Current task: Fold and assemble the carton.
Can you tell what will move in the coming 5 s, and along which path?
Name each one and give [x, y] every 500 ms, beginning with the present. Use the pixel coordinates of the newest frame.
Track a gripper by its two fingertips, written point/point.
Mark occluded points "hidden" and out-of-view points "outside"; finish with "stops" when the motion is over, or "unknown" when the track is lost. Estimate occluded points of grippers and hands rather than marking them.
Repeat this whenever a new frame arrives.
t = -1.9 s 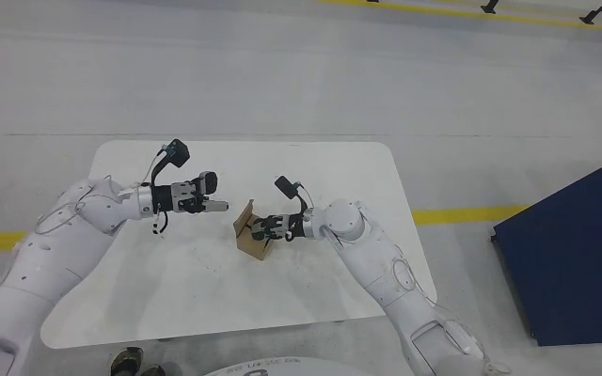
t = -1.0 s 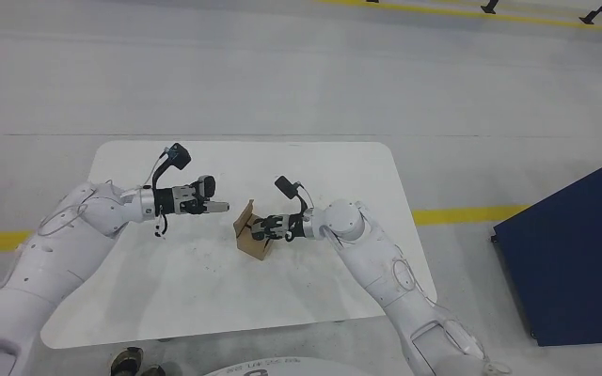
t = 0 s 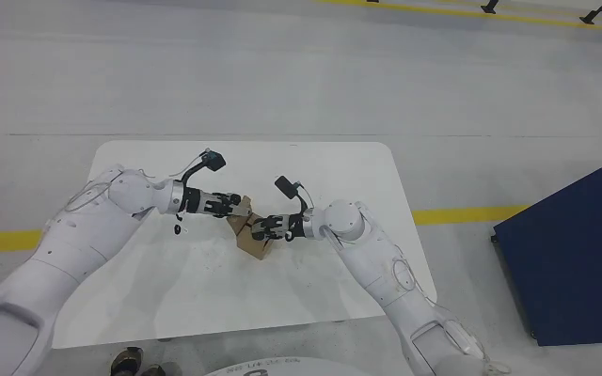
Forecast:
brown cardboard box: [252, 231] [250, 229] [250, 229] [250, 229] [250, 230] [251, 230] [251, 230] [252, 229] [248, 224] stops
robot's left gripper: [241, 206]/[251, 213] [244, 210]/[245, 210] [236, 199]/[249, 208] [220, 196]/[240, 208] [238, 205]/[240, 206] [241, 207]/[241, 207] [225, 192]/[238, 200] [217, 192]/[228, 195] [222, 213]/[234, 218] [215, 207]/[230, 212] [215, 206]/[231, 211]
robot's right gripper: [250, 229]/[250, 229] [250, 229]/[250, 229] [250, 229]/[250, 229] [250, 229]/[250, 229] [250, 229]/[250, 229] [250, 229]/[250, 229] [251, 226]/[251, 226] [270, 252]/[270, 252] [265, 229]/[266, 229] [262, 216]/[266, 220] [259, 210]/[272, 225]

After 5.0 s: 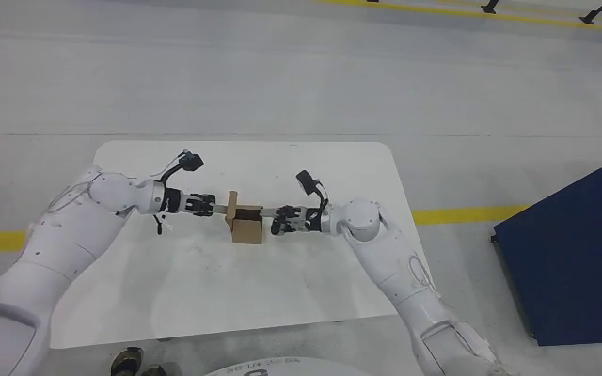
brown cardboard box: [245, 221] [246, 221] [245, 220] [245, 221] [245, 224] [243, 225] [244, 222] [243, 213] [241, 207] [241, 206] [246, 203]
robot's left gripper: [215, 206]/[231, 211] [216, 207]/[233, 213] [217, 208]/[233, 213] [219, 210]/[235, 215] [219, 209]/[235, 214] [218, 209]/[234, 214] [217, 209]/[234, 214] [214, 205]/[232, 210] [206, 197]/[223, 200] [207, 200]/[226, 200] [212, 191]/[234, 190]
robot's right gripper: [259, 210]/[272, 225] [252, 207]/[269, 228] [250, 208]/[263, 221] [255, 205]/[269, 217] [251, 202]/[267, 218] [248, 196]/[270, 214] [258, 201]/[263, 211] [263, 183]/[267, 199] [261, 186]/[266, 202] [260, 166]/[264, 184] [261, 164]/[267, 184]

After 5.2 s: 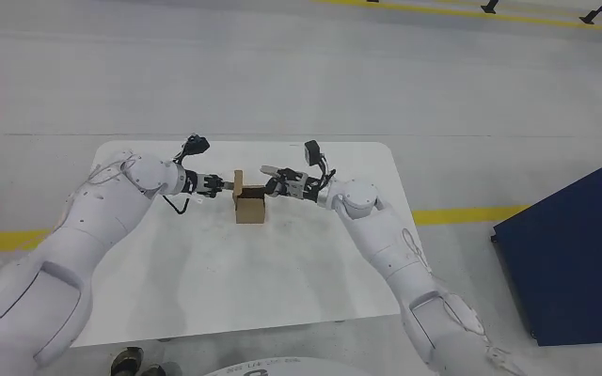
robot's left gripper: [216, 188]/[238, 187] [219, 186]/[242, 185] [218, 186]/[241, 188] [222, 190]/[245, 193] [227, 191]/[250, 195] [239, 200]/[252, 201] stops
robot's right gripper: [262, 165]/[266, 185] [251, 173]/[258, 191] [251, 174]/[258, 194] [252, 171]/[259, 197] [253, 169]/[260, 198] [255, 169]/[261, 198] [264, 173]/[267, 200] [278, 173]/[279, 199] [273, 182]/[275, 198] [272, 188]/[276, 202] [269, 189]/[274, 204]

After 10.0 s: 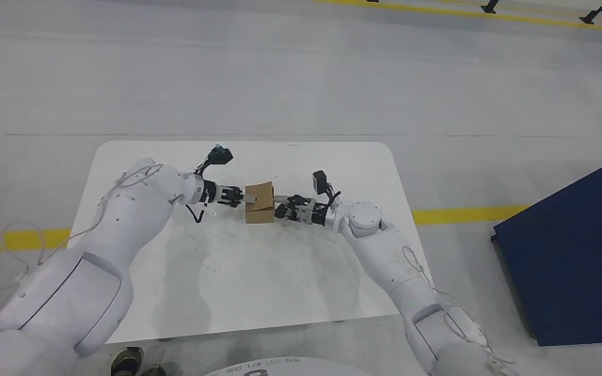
brown cardboard box: [260, 203] [260, 204] [259, 204] [257, 204] [256, 204] [254, 203] [252, 205] [252, 206] [251, 206] [248, 205] [245, 205]
robot's left gripper: [239, 197]/[257, 200] [239, 200]/[257, 202] [238, 200]/[256, 202] [238, 200]/[257, 202] [238, 200]/[256, 202] [238, 200]/[256, 202] [231, 193]/[256, 196] [183, 157]/[202, 156] stops
robot's right gripper: [273, 195]/[276, 209] [275, 194]/[279, 209] [271, 191]/[277, 212] [269, 196]/[274, 210] [268, 194]/[274, 210] [264, 191]/[271, 206] [266, 196]/[273, 210] [271, 201]/[271, 201] [253, 200]/[253, 201] [246, 197]/[246, 197] [244, 196]/[244, 196]

